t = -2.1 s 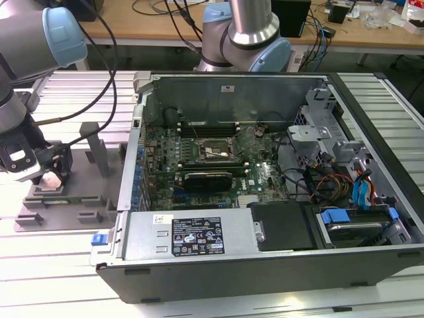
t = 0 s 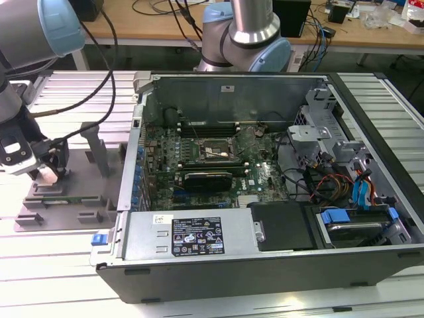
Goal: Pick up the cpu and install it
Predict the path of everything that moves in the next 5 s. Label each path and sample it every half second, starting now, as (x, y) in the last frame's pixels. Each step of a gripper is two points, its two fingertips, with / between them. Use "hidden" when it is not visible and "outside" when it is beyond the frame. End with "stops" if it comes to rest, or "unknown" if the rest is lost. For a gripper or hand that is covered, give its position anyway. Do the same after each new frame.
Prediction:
silver CPU chip: (46, 176) (42, 171) (39, 166) (35, 162) (31, 156) (28, 151) (24, 145) (20, 140) (16, 134) (12, 129) (9, 125)
gripper: (65, 178)/(43, 179) (62, 174)/(40, 175) (60, 170)/(37, 171) (57, 166)/(34, 167) (54, 160)/(30, 161) (50, 155)/(26, 156) (47, 149)/(22, 150) (43, 143)/(17, 144) (40, 137)/(14, 139) (37, 133)/(10, 134) (34, 129)/(7, 130)

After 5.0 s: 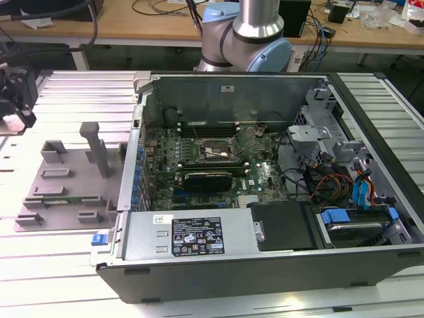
silver CPU chip: (9, 125) (6, 120) (4, 115) (3, 111) (2, 106) (1, 101) (0, 99) hidden hidden hidden hidden
gripper: (34, 129)/(7, 130) (32, 125)/(4, 126) (29, 120)/(1, 121) (26, 116)/outside (24, 111)/outside (21, 106)/outside (18, 101)/outside (15, 96)/outside (10, 89)/outside (4, 79)/outside (11, 78)/outside

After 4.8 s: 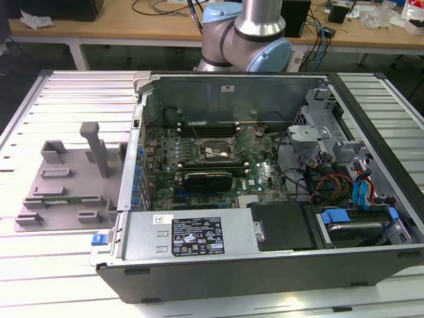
silver CPU chip: hidden (0, 72) (2, 72) (6, 72) (18, 72) (27, 72) (37, 72) (45, 72) (57, 72) (66, 72) (74, 72)
gripper: (8, 78)/outside (15, 78)/outside (23, 78)/outside (32, 78)/outside (42, 78)/(10, 79) (55, 78)/(23, 79) (64, 78)/(32, 79) (72, 78)/(41, 79) (81, 78)/(50, 79) (90, 78)/(59, 79) (97, 78)/(66, 79)

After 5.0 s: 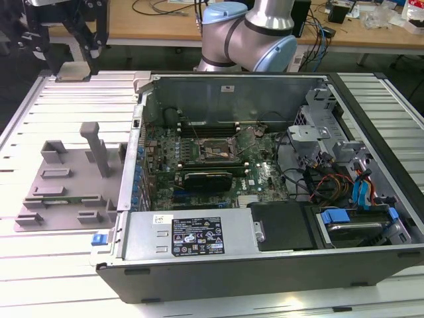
silver CPU chip: (74, 72) (85, 72) (97, 72) (109, 72) (125, 72) (142, 72) (160, 73) (172, 76) (178, 77) (186, 81) (193, 85)
gripper: (97, 78)/(66, 79) (106, 78)/(74, 79) (119, 78)/(88, 79) (130, 78)/(99, 79) (144, 77)/(114, 79) (159, 78)/(129, 79) (176, 78)/(146, 79) (187, 80)/(157, 82) (193, 82)/(164, 83) (200, 84)/(172, 86) (207, 90)/(179, 91)

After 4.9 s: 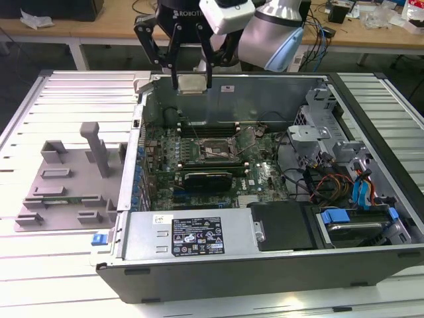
silver CPU chip: (192, 84) (197, 89) (201, 94) (205, 99) (208, 104) (210, 107) (211, 110) (212, 112) (214, 116) (215, 119) (216, 120)
gripper: (206, 89)/(178, 90) (209, 94)/(182, 95) (214, 97)/(187, 99) (218, 101)/(191, 102) (218, 107)/(192, 108) (222, 110)/(197, 111) (222, 112)/(197, 113) (223, 114)/(199, 115) (225, 119)/(202, 120) (226, 121)/(203, 122) (226, 121)/(204, 122)

